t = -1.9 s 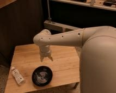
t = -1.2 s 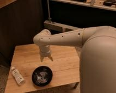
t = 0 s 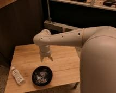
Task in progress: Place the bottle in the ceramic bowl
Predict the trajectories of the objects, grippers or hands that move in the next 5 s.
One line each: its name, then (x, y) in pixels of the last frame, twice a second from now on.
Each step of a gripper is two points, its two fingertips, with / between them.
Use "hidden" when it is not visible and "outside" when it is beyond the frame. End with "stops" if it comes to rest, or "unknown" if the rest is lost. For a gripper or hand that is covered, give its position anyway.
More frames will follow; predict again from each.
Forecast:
robot's right gripper: (41, 60)/(53, 59) (41, 60)/(52, 59) (37, 56)/(48, 54) (31, 54)/(42, 51) (28, 55)/(39, 52) (28, 55)/(38, 52) (22, 58)/(32, 54) (13, 63)/(24, 56) (12, 66)/(22, 59) (11, 69)/(21, 63) (13, 70)/(23, 65)

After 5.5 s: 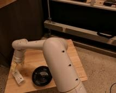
robot's right gripper: (12, 72)/(22, 66) (9, 75)/(19, 68) (9, 76)/(18, 69) (10, 77)/(20, 69) (10, 77)/(19, 70) (10, 78)/(19, 70) (10, 78)/(20, 70) (11, 78)/(19, 71) (15, 75)/(16, 73) stops

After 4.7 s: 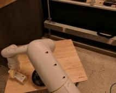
plastic bottle with white label: (18, 76) (18, 75) (20, 69) (23, 67) (27, 68) (31, 69) (37, 71) (40, 72) stops
robot's right gripper: (15, 74)/(16, 74) (15, 73)/(16, 73) (16, 67)/(17, 66) (20, 63)/(21, 63) (24, 64)/(25, 64) (28, 65)/(29, 64) (35, 68)/(35, 67) (37, 70)/(39, 67) stops

